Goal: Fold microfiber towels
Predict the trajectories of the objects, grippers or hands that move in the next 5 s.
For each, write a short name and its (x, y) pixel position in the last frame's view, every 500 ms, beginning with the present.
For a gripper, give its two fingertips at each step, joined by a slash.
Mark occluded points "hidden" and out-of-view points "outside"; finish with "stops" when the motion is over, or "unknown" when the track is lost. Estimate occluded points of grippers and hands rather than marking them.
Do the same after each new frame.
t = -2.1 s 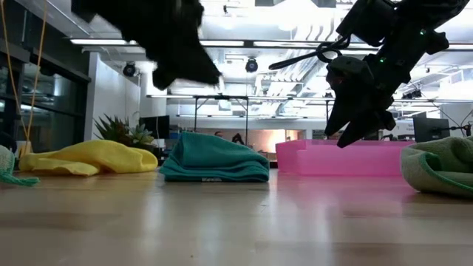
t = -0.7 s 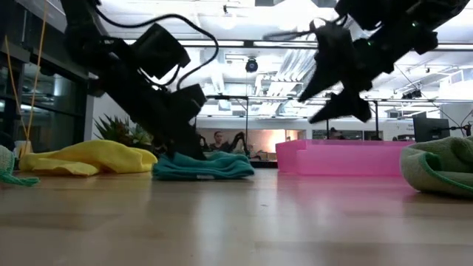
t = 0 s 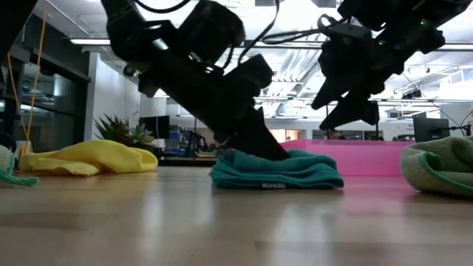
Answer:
teal microfiber towel: (277, 171) (279, 171) (279, 171) (279, 171) (287, 169) (300, 136) (314, 94) (327, 95) (319, 131) (323, 153) (328, 158)
robot's left gripper: (289, 163)/(289, 163) (278, 128)/(278, 128) (233, 132)/(233, 132) (210, 176)/(210, 176) (232, 191)/(232, 191) (226, 183)/(226, 183) (200, 127)/(200, 127) (200, 118)/(200, 118) stops
robot's right gripper: (313, 110)/(321, 128) (324, 112)/(330, 132) (319, 145)/(341, 172) (293, 151)/(317, 183) (296, 156)/(318, 184) (311, 156)/(311, 157) (340, 78)/(340, 78) (341, 79)/(341, 79) (315, 116)/(315, 116) (331, 151)/(331, 151) (323, 151)/(324, 151)

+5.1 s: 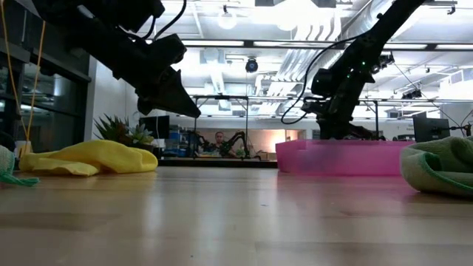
robot's left gripper: (199, 116)/(199, 116) (198, 117)/(198, 117) (197, 121)/(197, 121) (198, 121)/(198, 121) (198, 121)/(198, 121) (207, 72)/(207, 72) (196, 27)/(196, 27) (196, 29)/(196, 29) (196, 29)/(196, 29) (195, 36)/(195, 36) (195, 40)/(195, 40)
robot's right gripper: (323, 151)/(325, 152) (333, 139)/(347, 141) (328, 142)/(330, 143) (322, 155)/(322, 155) (316, 162)/(316, 162) (303, 101)/(303, 101) (298, 34)/(298, 34) (298, 34)/(298, 34) (298, 34)/(298, 34) (385, 63)/(378, 81) outside

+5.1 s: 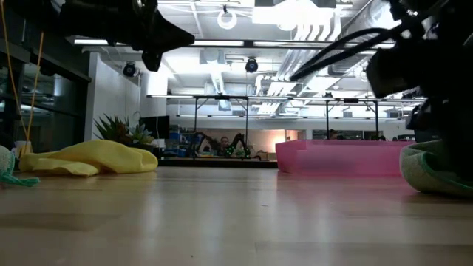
light green microfiber towel: (451, 167) (428, 166) (400, 164) (400, 164) (400, 164) (400, 164) (400, 164) (382, 154) (315, 143) (252, 147) (240, 158)
robot's left gripper: (195, 41)/(195, 41) (194, 48)/(194, 48) (191, 56)/(191, 56) (212, 75)/(212, 75) (278, 142)/(285, 137) (277, 175)/(287, 171) (283, 184)/(292, 180) (281, 134)/(281, 133) outside (249, 94)/(249, 94) (237, 107)/(237, 107)
robot's right gripper: outside/(465, 181) (282, 173)/(282, 174) (238, 107)/(238, 107) (331, 104)/(331, 104) (342, 85)/(342, 85) (342, 88)/(342, 88) (341, 88)/(341, 88) (340, 87)/(340, 87) (338, 86)/(338, 86) (337, 83)/(337, 83) (319, 74)/(319, 78)

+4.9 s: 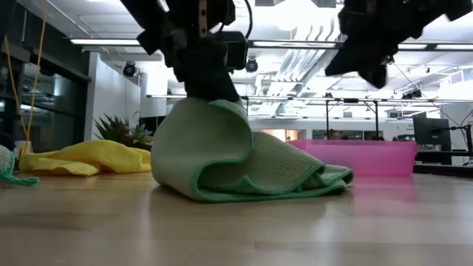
light green microfiber towel: (239, 157) (242, 160) (242, 160) (241, 160) (242, 161) (250, 161) (276, 152) (329, 137) (347, 140) (343, 142) (338, 145)
robot's left gripper: (234, 102)/(234, 102) (241, 121)/(241, 121) (239, 123)/(239, 123) (237, 122)/(237, 122) (235, 123)/(235, 123) (235, 124)/(235, 124) (242, 117)/(242, 117) (268, 67)/(268, 67) (259, 68)/(259, 68) (211, 136)/(211, 136) (224, 132)/(224, 132)
robot's right gripper: (325, 73)/(325, 73) (335, 114)/(321, 133) (279, 144)/(252, 156) (244, 175)/(229, 180) (251, 191)/(241, 189) (261, 195)/(260, 195) (304, 134)/(304, 134) (364, 134)/(364, 134) (338, 94)/(338, 94) (339, 106)/(339, 106) (320, 92)/(320, 96)

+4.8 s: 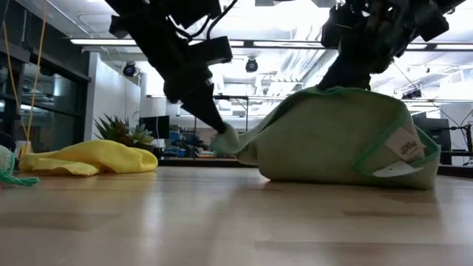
light green microfiber towel: (341, 140) (333, 155) (333, 157) (333, 157) (333, 154) (292, 121) (218, 70) (239, 74) (250, 82) (252, 82) (239, 84)
robot's left gripper: (224, 131)/(224, 131) (204, 143)/(204, 143) (215, 139)/(215, 139) (219, 136)/(219, 136) (219, 137)/(219, 137) (198, 55)/(198, 55) outside outside outside outside outside
robot's right gripper: (319, 90)/(319, 91) (327, 96)/(326, 109) (349, 127)/(346, 132) (348, 126)/(345, 130) (332, 108)/(332, 108) (313, 40)/(313, 40) outside outside outside outside outside

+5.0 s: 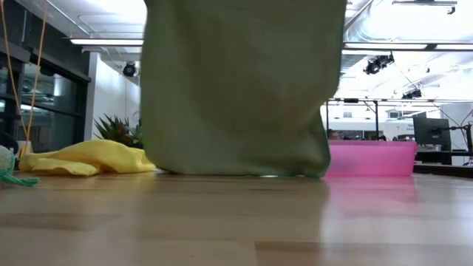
light green microfiber towel: (239, 84) (250, 102) (246, 114) (237, 107) (236, 115) (245, 145) (260, 165) (271, 175) (273, 174) (276, 173) (275, 180)
robot's left gripper: outside (118, 5)/(118, 5) outside outside outside (89, 56)/(89, 56) (129, 134)/(129, 134) (178, 141)/(178, 141) (177, 144)/(177, 144) stops
robot's right gripper: outside (413, 8)/(413, 8) outside outside outside outside (418, 95)/(418, 95) (383, 124)/(383, 124) (386, 128)/(386, 128) stops

